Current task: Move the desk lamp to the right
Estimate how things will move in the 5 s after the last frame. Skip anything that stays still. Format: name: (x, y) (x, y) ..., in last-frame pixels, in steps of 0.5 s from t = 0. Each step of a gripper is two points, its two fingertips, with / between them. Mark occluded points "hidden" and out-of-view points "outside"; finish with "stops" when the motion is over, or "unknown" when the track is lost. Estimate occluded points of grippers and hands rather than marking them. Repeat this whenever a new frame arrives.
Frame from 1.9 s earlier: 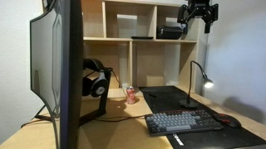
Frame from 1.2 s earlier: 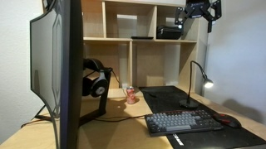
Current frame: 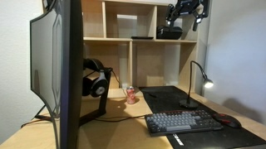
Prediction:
gripper: (193, 31)/(171, 31) (193, 31)/(171, 31) (192, 30)/(171, 31) (193, 31)/(171, 32) (211, 47)/(190, 45) (216, 47)/(195, 47) (218, 46)/(196, 47) (218, 46)/(196, 47) (218, 46)/(196, 47) (212, 59)/(193, 56) (206, 60)/(188, 56)

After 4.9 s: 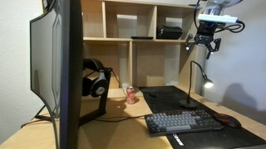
black gooseneck desk lamp: (195, 87) (195, 87) (195, 88) (196, 88) (195, 87) (196, 85) (199, 79) (210, 70) (214, 68) (212, 74) (209, 80)
gripper: (206, 59)/(189, 55) (206, 64)/(188, 62) (199, 70)/(183, 68) (197, 74)/(189, 74) (193, 74)/(193, 73) (197, 69)/(197, 69) (200, 63)/(200, 63) (212, 54)/(212, 54) (213, 54)/(213, 54) (207, 59)/(207, 59) (208, 65)/(207, 65)

